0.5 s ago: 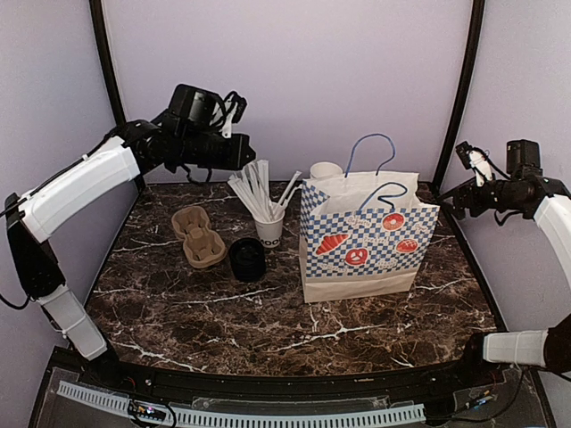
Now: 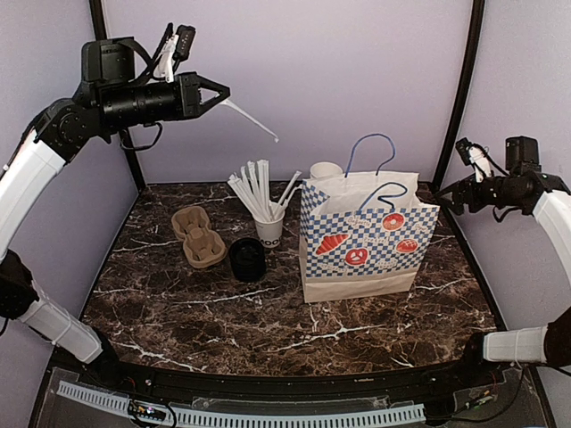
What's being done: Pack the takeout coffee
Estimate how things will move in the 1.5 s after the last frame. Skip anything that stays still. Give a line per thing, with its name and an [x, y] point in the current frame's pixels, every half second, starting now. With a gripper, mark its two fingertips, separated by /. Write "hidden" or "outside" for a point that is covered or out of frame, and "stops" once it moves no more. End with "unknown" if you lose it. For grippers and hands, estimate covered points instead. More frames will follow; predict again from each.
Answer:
white paper-wrapped straw: [251, 119] [333, 163] hidden hidden
robot's left gripper: [229, 93]/[229, 93] [304, 126]/[305, 126] [328, 180]/[342, 182] [228, 126]/[255, 132]
robot's right gripper: [438, 196]/[460, 185] [438, 194]/[460, 184] [438, 191]/[460, 181] [454, 143]/[482, 139]

